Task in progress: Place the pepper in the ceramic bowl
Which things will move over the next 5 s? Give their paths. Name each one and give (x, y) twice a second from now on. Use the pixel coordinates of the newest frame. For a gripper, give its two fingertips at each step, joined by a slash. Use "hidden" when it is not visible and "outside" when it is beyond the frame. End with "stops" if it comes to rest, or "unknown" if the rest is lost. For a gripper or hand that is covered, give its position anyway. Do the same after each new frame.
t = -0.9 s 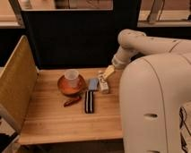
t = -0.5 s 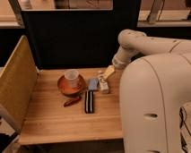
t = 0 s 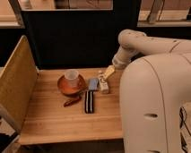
robot's right gripper: (105, 80)/(120, 74) (105, 80)/(120, 74) (105, 80)/(120, 74) (103, 80)/(117, 73) (89, 83)/(103, 73) (78, 89)/(93, 80) (78, 89)/(93, 81) (75, 99)/(90, 90) (68, 105)/(80, 94) (63, 108)/(74, 96) (64, 107)/(75, 96)

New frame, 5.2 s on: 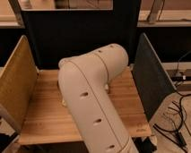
red pepper: hidden (73, 102) (72, 102) (70, 103) (69, 105) (66, 106) (65, 107) (65, 107) (67, 103) (70, 96) (72, 89)
robot's right gripper: (66, 107)/(77, 96) (69, 107)/(80, 96) (66, 108)/(76, 96) (66, 112)/(75, 100) (68, 112)/(75, 103) (70, 109)/(71, 108) (70, 109)/(70, 109) (69, 111)/(69, 110) (71, 106)/(71, 105) (76, 98)/(77, 98) (77, 89)/(77, 88)

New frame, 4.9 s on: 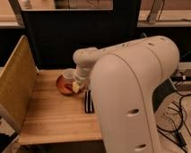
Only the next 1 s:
red pepper: (73, 89) (67, 88) (67, 88)
robot's right gripper: (77, 90)/(78, 89) (71, 86)/(71, 85) (67, 89)/(73, 83)

